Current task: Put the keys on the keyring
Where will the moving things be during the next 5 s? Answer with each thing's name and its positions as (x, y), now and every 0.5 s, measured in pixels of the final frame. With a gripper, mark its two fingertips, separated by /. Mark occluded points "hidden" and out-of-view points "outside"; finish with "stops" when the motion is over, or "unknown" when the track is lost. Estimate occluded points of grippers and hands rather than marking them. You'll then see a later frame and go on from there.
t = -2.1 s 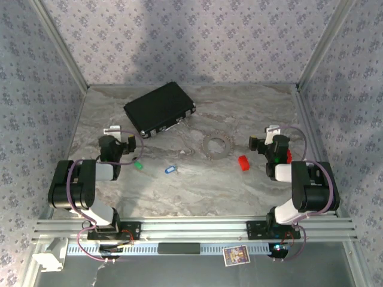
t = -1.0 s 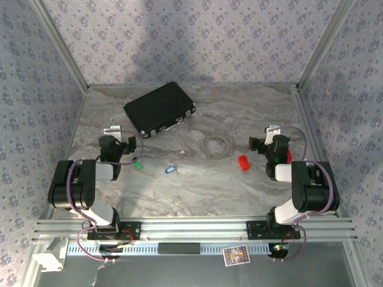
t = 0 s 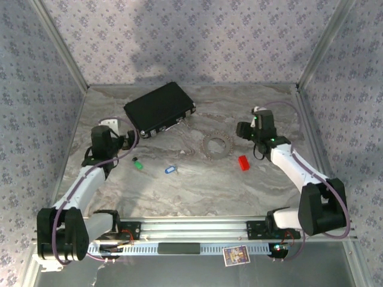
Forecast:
large metal keyring disc: (217, 145) (217, 145) (217, 145) (217, 145) (217, 145) (217, 145) (214, 148) (206, 152) (197, 162) (194, 167) (192, 166)
robot's left gripper: (116, 134)/(134, 132) (143, 147)/(161, 146) (153, 154)/(169, 152) (154, 149)/(169, 147) (153, 148)/(168, 146) (149, 145)/(165, 143) (145, 142)/(161, 141) (150, 124)/(165, 128) (181, 142)/(187, 154) (188, 154)/(190, 162) (192, 162)/(192, 163)
robot's right gripper: (241, 127)/(253, 129) (215, 154)/(223, 155) (211, 156)/(216, 157) (212, 157)/(215, 158) (212, 158)/(214, 158) (214, 157)/(214, 157) (217, 143)/(217, 143) (208, 143)/(208, 143) (198, 151)/(198, 151) (195, 159)/(195, 159) (193, 162)/(193, 162)

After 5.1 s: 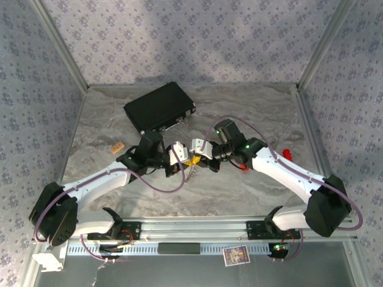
robot's right gripper: (194, 162)/(194, 162) (203, 170)/(205, 159) (199, 173)/(201, 162) (206, 172)/(207, 161) (201, 170)/(201, 160) (200, 182)/(199, 172) (202, 174)/(203, 165) (197, 185)/(197, 175) (200, 167)/(201, 159) (196, 166)/(196, 162) (195, 166)/(195, 166)

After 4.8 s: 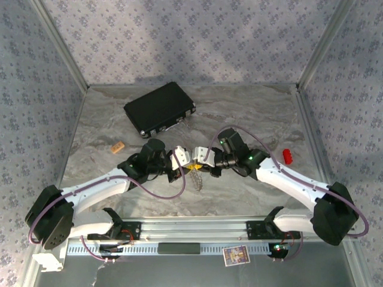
large metal keyring disc: (195, 172) (195, 173) (192, 174) (192, 176) (192, 177) (185, 172) (170, 169) (160, 167) (152, 165) (144, 163) (144, 168)
key with blue tag: hidden hidden hidden hidden hidden hidden (171, 170) (171, 170) (171, 170) (171, 170) (179, 174)
robot's left gripper: (193, 166)/(193, 166) (191, 165)/(193, 174) (185, 166)/(188, 173) (188, 167)/(189, 173) (190, 171)/(190, 171) (185, 163)/(185, 163) (168, 162)/(168, 162) (141, 156)/(141, 156) (134, 156)/(134, 156) stops
robot's right gripper: (195, 166)/(195, 165) (196, 167)/(196, 167) (193, 169)/(193, 168) (192, 170)/(192, 170) (190, 171)/(190, 171) (195, 170)/(195, 162) (195, 162)/(198, 158) (173, 168)/(178, 166) (172, 166)/(179, 164) (174, 165)/(178, 164) (177, 165)/(177, 165)

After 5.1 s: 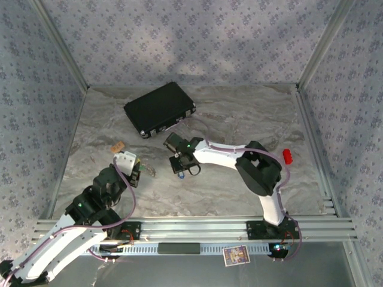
large metal keyring disc: (144, 169) (159, 173) (175, 178) (178, 175) stops
key with blue tag: (181, 175) (194, 180) (207, 185) (207, 179) (206, 179) (206, 179) (206, 179) (206, 179) (206, 179) hidden hidden
robot's left gripper: (137, 158)/(138, 158) (159, 165)/(159, 165) (173, 167)/(173, 167) (176, 167)/(176, 167) stops
robot's right gripper: (179, 167)/(180, 167) (199, 178)/(200, 178) (213, 183)/(213, 183) (213, 179)/(213, 179) (212, 178)/(214, 177) (211, 177)/(214, 177) (211, 177)/(214, 176) (212, 178)/(214, 177) (213, 178)/(213, 178) (210, 167)/(210, 167) (198, 160)/(199, 159)

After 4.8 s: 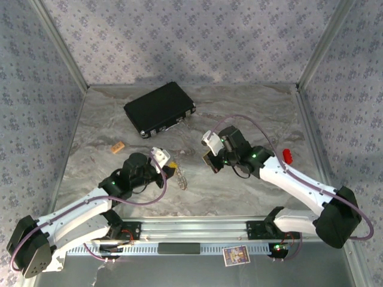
robot's right gripper: (204, 157)/(204, 157) (190, 164)/(190, 163) (185, 167)/(185, 167) (184, 164)/(184, 164) (185, 162)/(185, 162) (185, 164)/(186, 160) (188, 166)/(189, 160) (184, 167)/(185, 161) (183, 167)/(185, 162) stops

